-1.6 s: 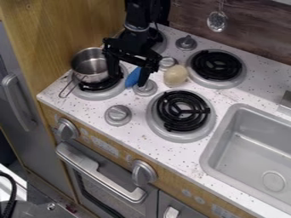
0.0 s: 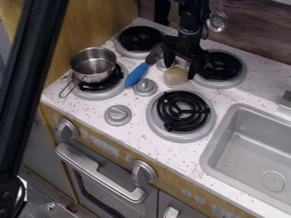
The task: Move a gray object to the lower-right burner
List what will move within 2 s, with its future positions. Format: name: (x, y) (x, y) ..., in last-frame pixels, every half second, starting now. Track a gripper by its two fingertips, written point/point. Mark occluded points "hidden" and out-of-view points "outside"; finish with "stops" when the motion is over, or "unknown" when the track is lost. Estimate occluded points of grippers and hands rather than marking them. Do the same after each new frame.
beige toy potato: (176, 76) (176, 76) (177, 76) (180, 88) (184, 109)
black robot gripper: (168, 67)/(190, 79) (167, 71)/(189, 82) (167, 75)/(187, 86) (168, 89)/(189, 100) (171, 111)/(194, 121)

